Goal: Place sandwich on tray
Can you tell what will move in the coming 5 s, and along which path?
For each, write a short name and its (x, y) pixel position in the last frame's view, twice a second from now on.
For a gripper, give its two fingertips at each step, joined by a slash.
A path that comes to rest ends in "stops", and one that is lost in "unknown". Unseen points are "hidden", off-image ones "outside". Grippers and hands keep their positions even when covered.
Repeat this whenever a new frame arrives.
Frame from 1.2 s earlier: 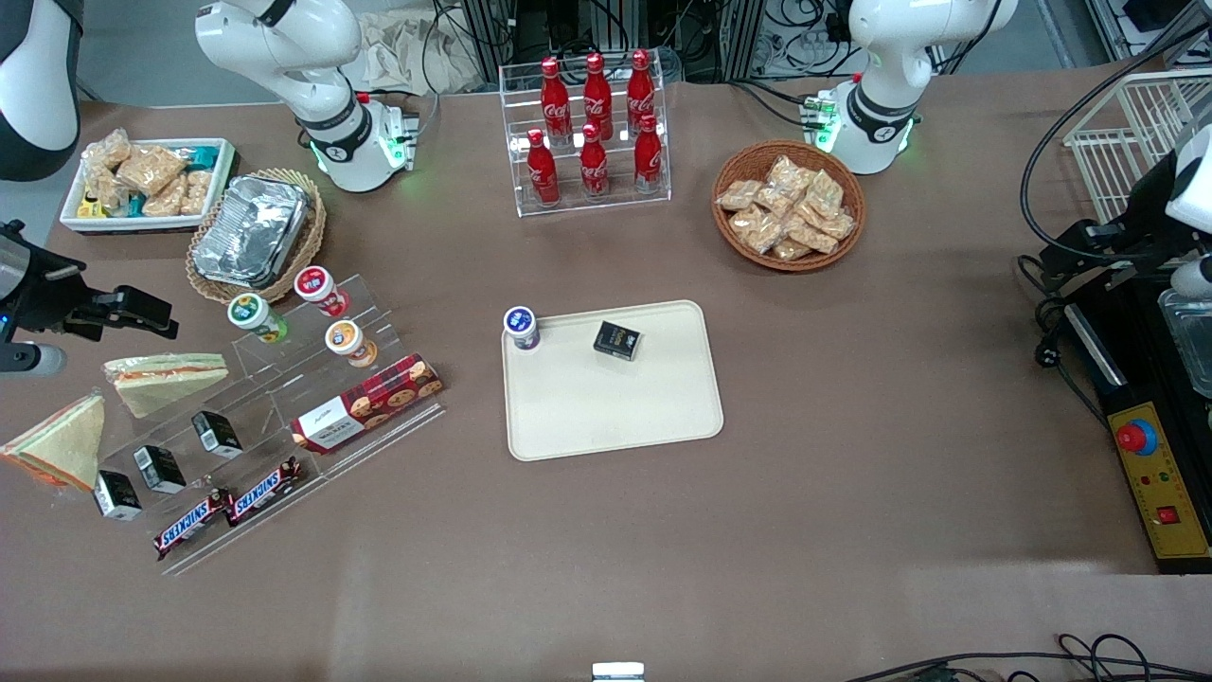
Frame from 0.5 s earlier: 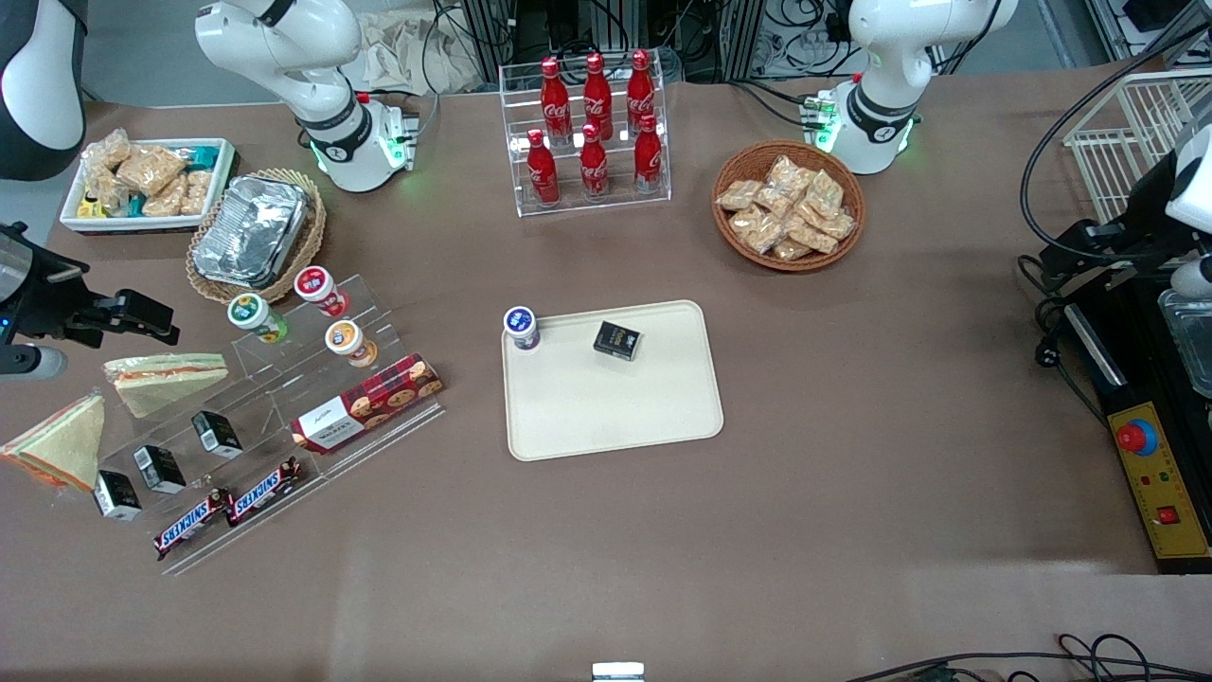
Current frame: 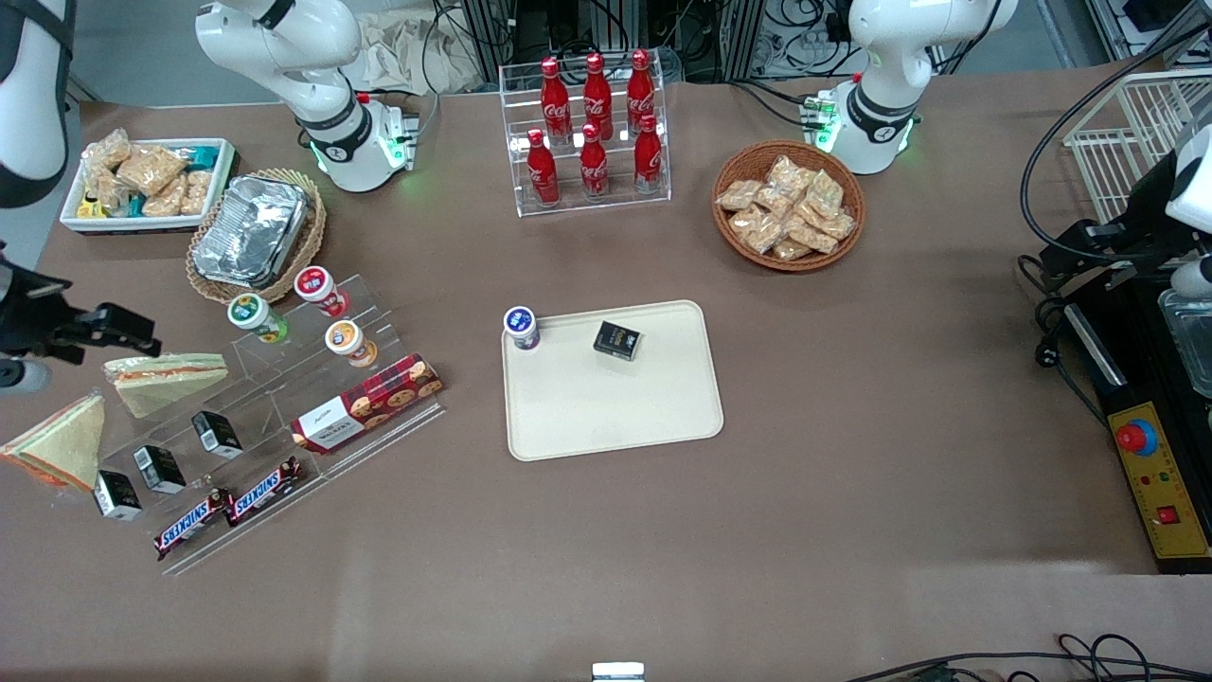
wrapped triangular sandwich: (61, 445) (61, 445) (61, 445) (61, 445) (61, 445) (63, 445) (62, 447) (41, 456) (105, 450) (270, 423) (435, 396)
gripper: (86, 357)/(156, 351) outside/(69, 377) outside/(45, 404) outside/(61, 431) (17, 443)/(77, 438) (30, 449)/(86, 444) (42, 456)/(73, 451) (36, 461)/(50, 456) (20, 466)/(37, 458) (216, 450)/(226, 438) (424, 395)/(427, 383)

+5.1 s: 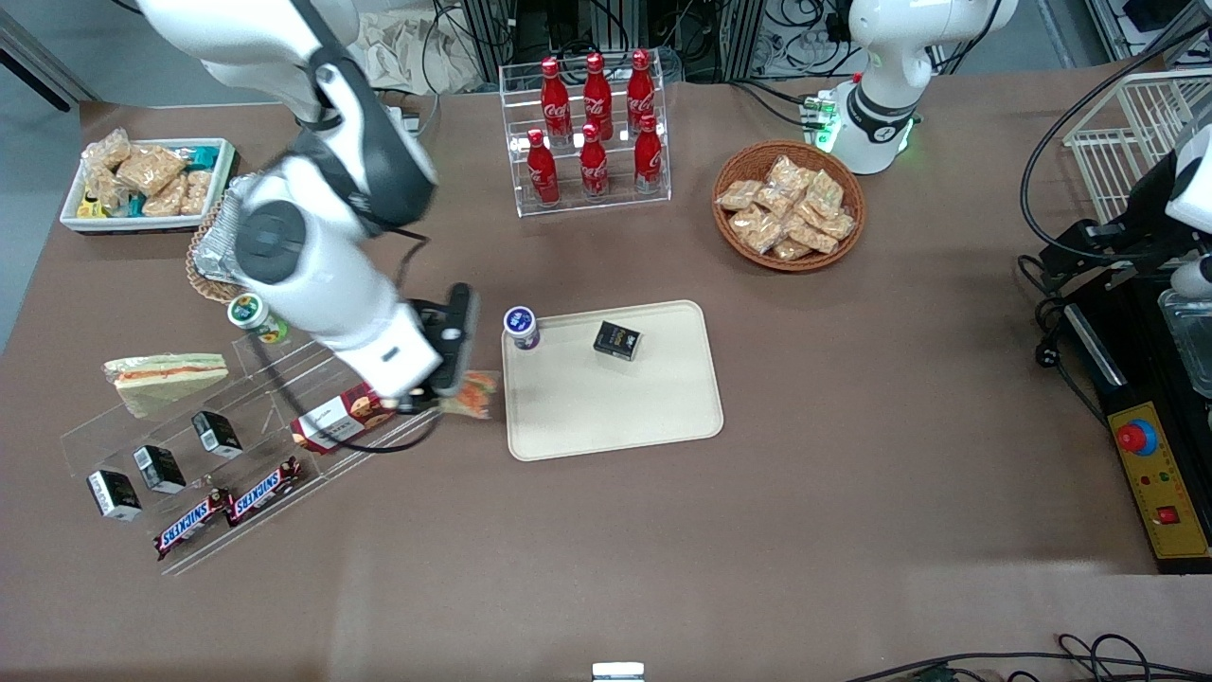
wrapped triangular sandwich: (458, 392) (508, 404) (549, 415) (569, 420) (590, 411) (601, 412) (606, 417) stops
gripper: (446, 392)/(448, 380) (541, 404)/(541, 393) (564, 415)/(564, 405) (583, 420)/(582, 411) (608, 408)/(606, 399) (616, 408)/(614, 399) (616, 421)/(615, 383) (600, 431)/(604, 382) (511, 401)/(540, 348) (317, 397)/(378, 361) (190, 392)/(257, 375)

